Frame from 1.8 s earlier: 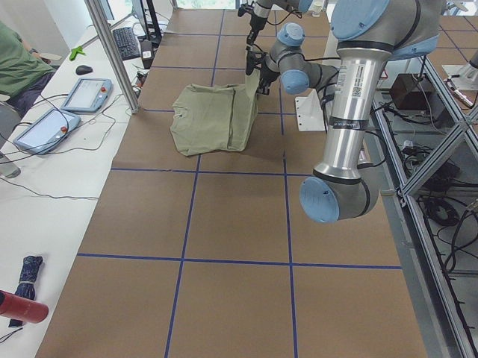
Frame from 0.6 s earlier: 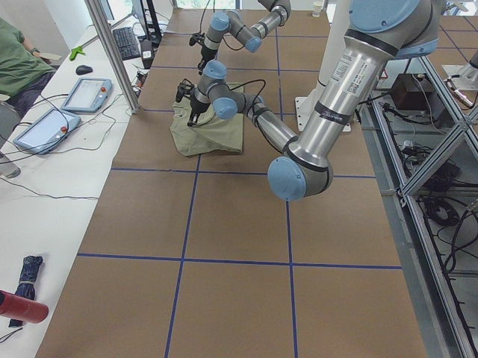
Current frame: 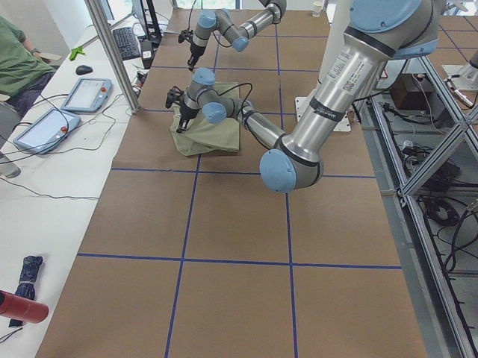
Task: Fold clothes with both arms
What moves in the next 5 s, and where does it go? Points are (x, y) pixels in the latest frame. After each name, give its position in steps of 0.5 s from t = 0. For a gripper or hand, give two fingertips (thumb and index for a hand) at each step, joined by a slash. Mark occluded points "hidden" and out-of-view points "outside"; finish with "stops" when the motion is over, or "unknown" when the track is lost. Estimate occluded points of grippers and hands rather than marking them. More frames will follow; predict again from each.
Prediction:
olive green shirt: (206, 120) (205, 119) (205, 119) (205, 119) (205, 119) (205, 119) (205, 119) (205, 119) (201, 121) (194, 125) (188, 129)
robot's left gripper: (179, 132)/(180, 131) (173, 140)/(173, 140) (175, 142)/(178, 135) (201, 145)/(208, 130) (229, 154)/(231, 140) (237, 155)/(237, 144) (236, 152)/(236, 144) (236, 148)/(236, 147) (221, 153)/(221, 152) (183, 163)/(183, 163) (151, 162)/(151, 162)
robot's right gripper: (191, 71)/(191, 70) (189, 74)/(189, 73) (189, 78)/(192, 74) (197, 75)/(201, 67) (198, 74)/(202, 66) stops

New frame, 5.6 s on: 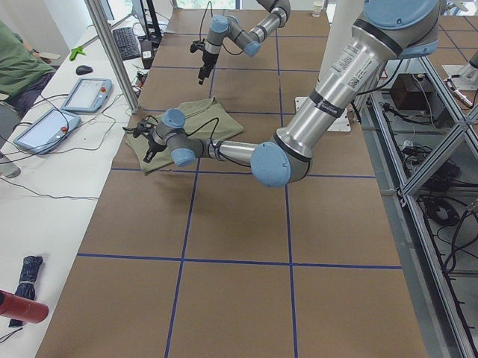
olive green shirt: (183, 132) (183, 132) (183, 132) (183, 132) (184, 131) (185, 131) (199, 124) (218, 116) (227, 112) stops
robot's left gripper: (147, 161)/(150, 155) (155, 159)/(164, 144) (157, 158)/(165, 143) (157, 159)/(166, 143) (157, 159)/(166, 144) (157, 159)/(166, 143) (157, 159)/(166, 143) (157, 158)/(166, 143) stops
robot's right gripper: (201, 84)/(207, 78) (198, 95)/(203, 90) (203, 101)/(208, 96) (206, 103)/(210, 98) (207, 101)/(208, 100) (209, 97)/(209, 97) (237, 87)/(237, 87) (259, 84)/(259, 84) (265, 87)/(266, 83) (269, 94)/(268, 84) (271, 97)/(268, 88)

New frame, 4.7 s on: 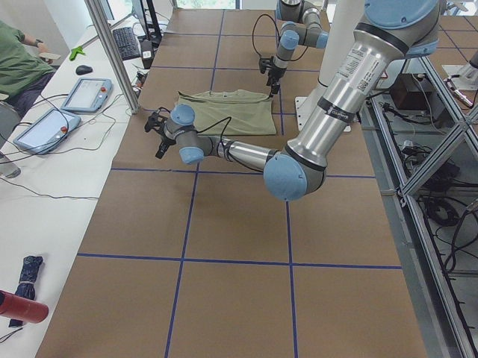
hand on the left: outside outside (34, 107)/(32, 110) (33, 107)/(31, 111) (32, 107)/(30, 111) (32, 107)/(30, 111) (21, 101)/(19, 107) (7, 95)/(5, 102) stops
hand on the right: (45, 48)/(49, 53) (45, 63)/(48, 68) (45, 77)/(46, 83) (48, 75)/(49, 81) (50, 74)/(51, 79) (50, 73)/(52, 79) stops
robot's right gripper: (271, 97)/(268, 86) (270, 97)/(267, 89) (270, 99)/(267, 92) (269, 101)/(266, 95) (267, 98)/(266, 96) (264, 91)/(264, 91) (268, 86)/(268, 86) (269, 89)/(268, 82) (252, 89)/(252, 79) (236, 94)/(236, 82) (235, 97)/(235, 85)

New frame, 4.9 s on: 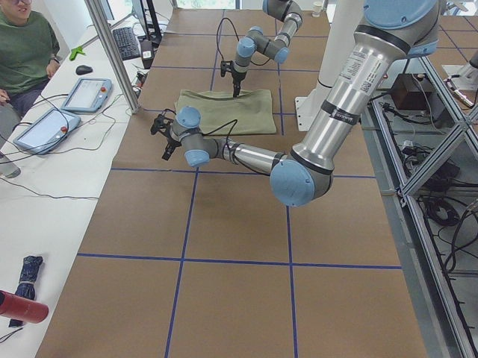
hand on the left: (9, 98)/(6, 103) (8, 97)/(5, 101) (7, 96)/(4, 100) (7, 96)/(4, 99) (6, 96)/(3, 99) (6, 97)/(4, 101) (7, 102)/(5, 107) (8, 107)/(7, 113) stops
robot's left gripper: (166, 157)/(174, 141) (166, 157)/(174, 141) (166, 157)/(174, 141) (166, 155)/(175, 140) (172, 151)/(179, 134) (192, 139)/(197, 122) (224, 125)/(228, 107) (240, 121)/(240, 103) (249, 121)/(246, 104) (260, 124)/(256, 111) (268, 130)/(263, 118)
robot's right gripper: (235, 96)/(235, 84) (236, 98)/(235, 85) (234, 94)/(233, 82) (229, 85)/(227, 72) (231, 76)/(230, 65) (236, 70)/(236, 63) (237, 64)/(240, 60) (238, 62)/(243, 59) stops

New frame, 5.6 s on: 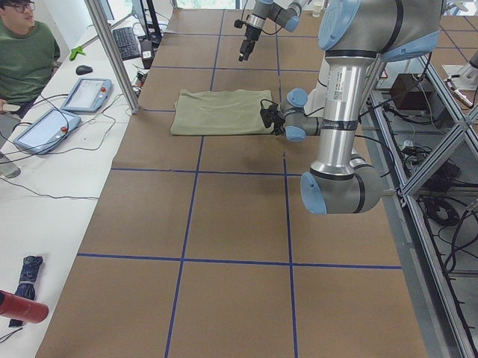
robot's right gripper: (240, 61)/(245, 61) (240, 61)/(245, 61) (240, 62)/(245, 61) (240, 62)/(245, 61) (240, 62)/(245, 61) (240, 62)/(245, 61) (241, 64)/(246, 63) (247, 75)/(254, 73) (256, 92)/(265, 88) (259, 97)/(267, 92) (260, 98)/(268, 92)

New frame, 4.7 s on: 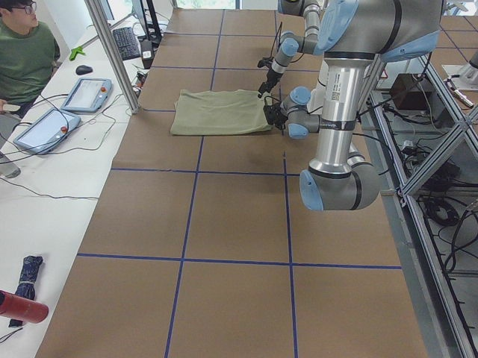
robot's left gripper: (272, 124)/(272, 123) (272, 124)/(272, 123) (272, 124)/(272, 123) (273, 123)/(272, 122) (277, 107)/(277, 106) (285, 90)/(285, 89) (256, 100)/(256, 99) (227, 113)/(227, 113) (217, 119)/(217, 119) (210, 121)/(210, 120) (204, 120)/(204, 119)
robot's right gripper: (259, 97)/(267, 92) (260, 98)/(269, 93) (261, 98)/(268, 95) (263, 97)/(263, 97) (264, 82)/(265, 82) (270, 67)/(270, 67) (252, 76)/(252, 76) (233, 85)/(234, 85) (222, 93)/(222, 92) (216, 93)/(217, 93) (214, 92)/(214, 91)

